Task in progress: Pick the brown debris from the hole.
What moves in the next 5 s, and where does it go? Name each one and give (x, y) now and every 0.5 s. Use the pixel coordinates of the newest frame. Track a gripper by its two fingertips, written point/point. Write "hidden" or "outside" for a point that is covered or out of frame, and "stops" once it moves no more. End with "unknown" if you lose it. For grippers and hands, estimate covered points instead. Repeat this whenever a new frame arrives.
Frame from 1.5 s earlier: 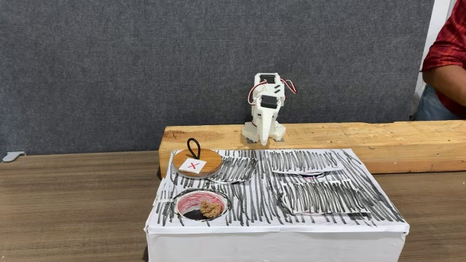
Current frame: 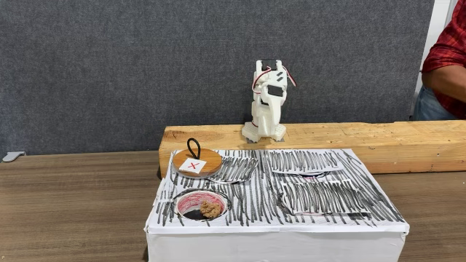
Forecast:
brown debris clump: (211, 209) (211, 209) (211, 209) (211, 209) (211, 209) (210, 210) (208, 214) (211, 211) (211, 196) (222, 173) (259, 163)
white robot gripper: (265, 137)/(265, 134) (263, 122)/(264, 119) (213, 155)/(222, 150) (197, 182)/(209, 174) (192, 205)/(205, 193) (201, 218)/(212, 205) (199, 221)/(210, 211) (203, 217)/(210, 209) (203, 200)/(209, 194) (215, 177)/(220, 170) (253, 169)/(256, 163)

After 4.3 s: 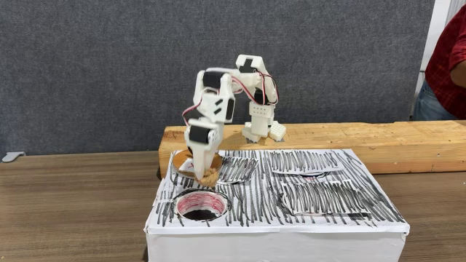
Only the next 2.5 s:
brown debris clump: (208, 177) (244, 167) (275, 162) (270, 184) (253, 199) (245, 186)
white robot gripper: (199, 180)/(206, 173) (238, 172)/(242, 166) (270, 168)/(272, 162) (283, 173)/(283, 164) (287, 178)/(285, 166) (287, 180)/(285, 167)

